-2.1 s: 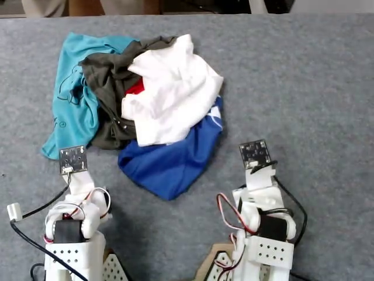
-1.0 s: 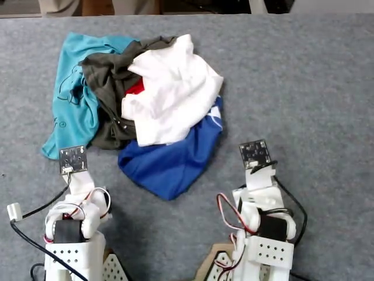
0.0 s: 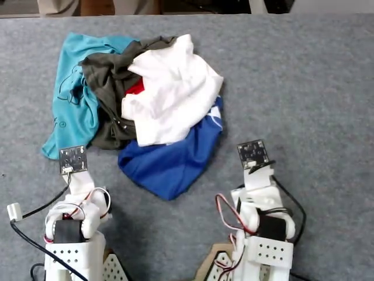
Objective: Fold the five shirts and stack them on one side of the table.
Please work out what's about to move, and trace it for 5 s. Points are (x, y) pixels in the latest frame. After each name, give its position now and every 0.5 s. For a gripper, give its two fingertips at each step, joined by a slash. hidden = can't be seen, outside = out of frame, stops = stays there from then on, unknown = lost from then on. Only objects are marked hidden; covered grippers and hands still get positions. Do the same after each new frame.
white shirt: (171, 93) (171, 93) (171, 93) (171, 93) (171, 93) (171, 93) (171, 93) (171, 93) (171, 92) (200, 81) (229, 78)
teal shirt: (81, 90) (81, 90) (81, 90) (81, 90) (81, 90) (81, 90) (81, 90) (82, 90) (83, 90) (54, 87) (37, 86)
dark olive shirt: (118, 90) (118, 90) (118, 90) (118, 90) (118, 90) (118, 90) (118, 90) (118, 90) (117, 91) (75, 102) (56, 112)
left gripper: (99, 207)/(105, 206) (89, 189)/(96, 187) (80, 170)/(87, 168) (53, 164)/(66, 159) (35, 163)/(53, 155) (45, 137)/(66, 133) (70, 119)/(93, 114) (89, 108)/(109, 103) (98, 105)/(107, 101) (41, 107)/(47, 104) (18, 97)/(34, 90)
right gripper: (242, 190)/(248, 188) (241, 172)/(247, 171) (240, 155)/(246, 153) (244, 153)/(251, 151) (251, 144)/(259, 143) (256, 125)/(276, 117) (209, 105)/(233, 92) (174, 95)/(195, 82) (180, 97)/(188, 91) (216, 80)/(223, 77) (247, 74)/(254, 73)

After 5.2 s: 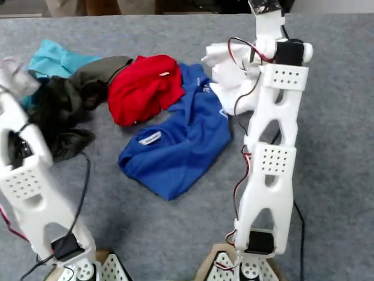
white shirt: (239, 80) (243, 81) (243, 81) (242, 81) (240, 80) (238, 80) (233, 81) (229, 83) stops
teal shirt: (36, 86) (36, 86) (36, 86) (36, 86) (35, 86) (34, 87) (44, 87) (51, 88) (51, 88) (47, 87) (39, 85)
dark olive shirt: (57, 115) (56, 118) (56, 118) (56, 118) (52, 120) (49, 120) (49, 119) (49, 118) (49, 118) (45, 116) (33, 111)
red shirt: (146, 89) (146, 89) (145, 89) (139, 84) (80, 64) (25, 53) (20, 60) (24, 66) (23, 67) (21, 66) (15, 63)
blue printed shirt: (178, 138) (178, 138) (178, 138) (173, 131) (140, 113) (83, 93) (63, 93) (58, 97) (58, 98) (50, 98) (30, 95)
left gripper: (22, 89)/(46, 80) (137, 79)/(168, 76) (161, 97)/(193, 99) (158, 94)/(170, 95) (83, 65)/(90, 63) outside outside outside (54, 71)/(77, 58) (61, 107)/(81, 97) (34, 105)/(48, 98)
right gripper: (256, 76)/(262, 75) (259, 82)/(265, 82) (258, 83)/(264, 83) (257, 83)/(264, 83) (254, 85)/(260, 85) (249, 85)/(256, 85) (239, 86)/(245, 85) (231, 87)/(238, 85) stops

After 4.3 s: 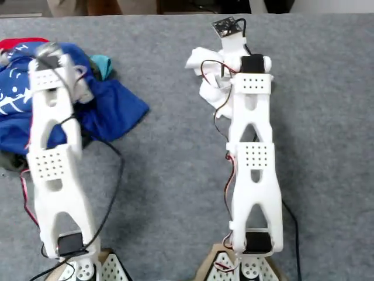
white shirt: (229, 83) (227, 83) (226, 84) (203, 92) (181, 100) (168, 105) (172, 102) (192, 91) (206, 85) (192, 86) (191, 93)
teal shirt: (51, 88) (42, 86) (34, 84) stops
dark olive shirt: (49, 118) (38, 113) (26, 108) stops
red shirt: (23, 67) (18, 64) (12, 62) stops
blue printed shirt: (58, 98) (38, 96) (18, 94) (20, 93) (23, 92) stops
left gripper: (72, 108)/(95, 97) (45, 106)/(62, 98) (18, 104)/(29, 98) (44, 100)/(57, 93) (70, 96)/(86, 88) (101, 97)/(117, 89) (113, 104)/(122, 101) (109, 100)/(116, 97) (118, 92)/(125, 88) (110, 91)/(116, 87) (108, 92)/(114, 88)
right gripper: (231, 87)/(238, 85) (230, 88)/(236, 85) (228, 88)/(235, 85) (230, 89)/(242, 85) (231, 91)/(248, 85) (221, 95)/(241, 87) (188, 100)/(200, 93) (215, 93)/(222, 90) (223, 87)/(229, 85) (196, 82)/(203, 79) (180, 88)/(195, 80)

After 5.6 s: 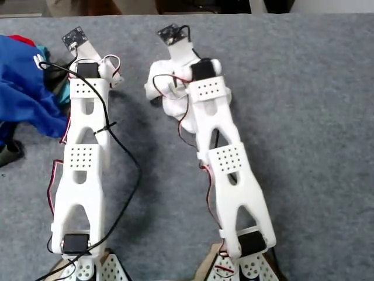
white shirt: (189, 95) (192, 97) (198, 103) stops
left gripper: (108, 92)/(113, 88) (105, 92)/(111, 88) (104, 92)/(110, 88) (107, 92)/(113, 88) (98, 93)/(104, 89) stops
right gripper: (186, 96)/(192, 93) (189, 87)/(200, 82) (195, 85)/(209, 79) (200, 85)/(211, 80) (191, 79)/(206, 72) (178, 84)/(196, 76) (177, 102)/(189, 95) (188, 91)/(199, 85) (201, 85)/(215, 78) (197, 99)/(212, 92) (188, 122)/(202, 114)

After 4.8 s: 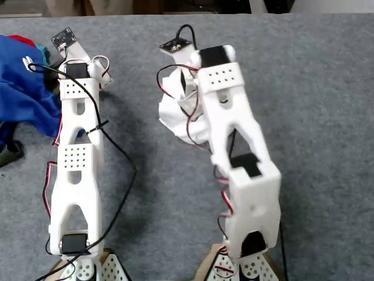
white shirt: (199, 105) (199, 105) (199, 105) (199, 105) (199, 105) (199, 104) (200, 90) (183, 73) (191, 91) (198, 110) (205, 125)
right gripper: (189, 116)/(202, 108) (193, 122)/(208, 113) (209, 108)/(226, 101) (226, 94)/(244, 88) (186, 126)/(201, 117) (186, 128)/(194, 123) (202, 93)/(208, 90) (190, 64)/(197, 61) (222, 84)/(232, 83) (253, 104)/(266, 106) (272, 111)/(288, 113)

